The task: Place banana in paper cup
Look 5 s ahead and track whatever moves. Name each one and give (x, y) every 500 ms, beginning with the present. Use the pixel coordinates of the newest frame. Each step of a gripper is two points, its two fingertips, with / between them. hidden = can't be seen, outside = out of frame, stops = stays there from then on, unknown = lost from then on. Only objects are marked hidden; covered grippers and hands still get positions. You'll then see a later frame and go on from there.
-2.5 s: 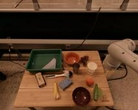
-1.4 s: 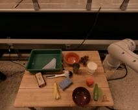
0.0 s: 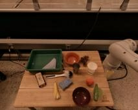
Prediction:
robot's right gripper: (105, 79)/(102, 66) (99, 80)/(101, 68) (89, 75)/(95, 64) (84, 72)/(90, 62) (84, 72)/(89, 62) (82, 76)/(89, 66) (80, 86)/(87, 76) (78, 90)/(86, 81) (71, 88)/(79, 79) (63, 88)/(72, 79) (59, 88)/(68, 79)

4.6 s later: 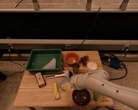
robot's right gripper: (62, 88)/(71, 79) (58, 88)/(68, 80) (59, 93)/(68, 84) (57, 95)/(67, 87) (55, 94)/(65, 86) (52, 95)/(62, 87) (51, 96)/(61, 88) (51, 97)/(61, 88) (49, 103)/(60, 94) stops

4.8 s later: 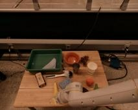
yellow banana: (56, 91) (56, 91) (56, 91) (56, 91) (56, 91) (55, 91) (58, 90) (62, 88) (67, 87) (72, 86) (76, 85)
dark maroon bowl: (81, 96) (81, 96) (81, 96) (81, 96) (81, 96) (81, 96) (82, 97) (82, 97) (85, 98) (87, 99) (88, 100)
robot's right gripper: (49, 104)/(59, 95) (49, 104)/(59, 95) (49, 104)/(59, 95) (49, 104)/(59, 95) (51, 102)/(59, 95) (54, 98)/(56, 97) (57, 98)/(59, 96) (62, 96)/(64, 95) (66, 95)/(68, 94) (72, 95)/(74, 94) (75, 93)/(77, 92)

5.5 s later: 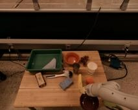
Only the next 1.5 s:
yellow banana: (81, 84) (85, 82) (90, 79) (92, 77)
light green sponge: (109, 103) (108, 100) (108, 97) (107, 94)
robot's right gripper: (79, 90)/(81, 89) (85, 88)/(87, 88) (89, 85)/(91, 85) (92, 83)/(94, 82)

